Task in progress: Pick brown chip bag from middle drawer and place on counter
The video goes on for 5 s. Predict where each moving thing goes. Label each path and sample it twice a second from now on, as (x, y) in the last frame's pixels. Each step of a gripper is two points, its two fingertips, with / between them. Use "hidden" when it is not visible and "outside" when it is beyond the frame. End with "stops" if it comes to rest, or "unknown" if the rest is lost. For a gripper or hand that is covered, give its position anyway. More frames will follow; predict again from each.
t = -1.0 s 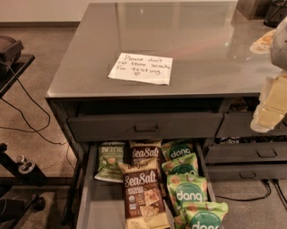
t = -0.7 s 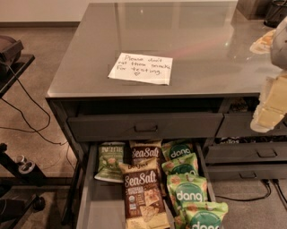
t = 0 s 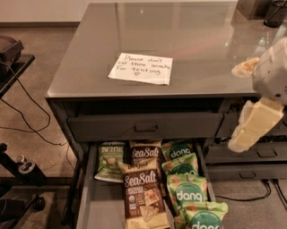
robot gripper: (233, 72)/(233, 148) (194, 107)/(186, 177) (158, 137)/(143, 198) (159, 135)/(142, 194) (154, 139)/(144, 198) (147, 146)/(146, 203) (148, 156)/(147, 206) (151, 164)/(148, 211) (150, 170)/(150, 216) (150, 171)/(151, 216) (149, 175)/(150, 216)

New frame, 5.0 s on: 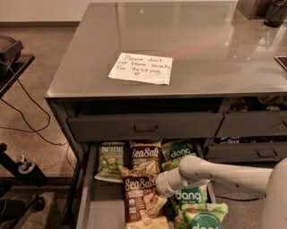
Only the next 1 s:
robot gripper: (149, 175)/(150, 216) (147, 181)/(148, 207) (143, 186)/(143, 202)

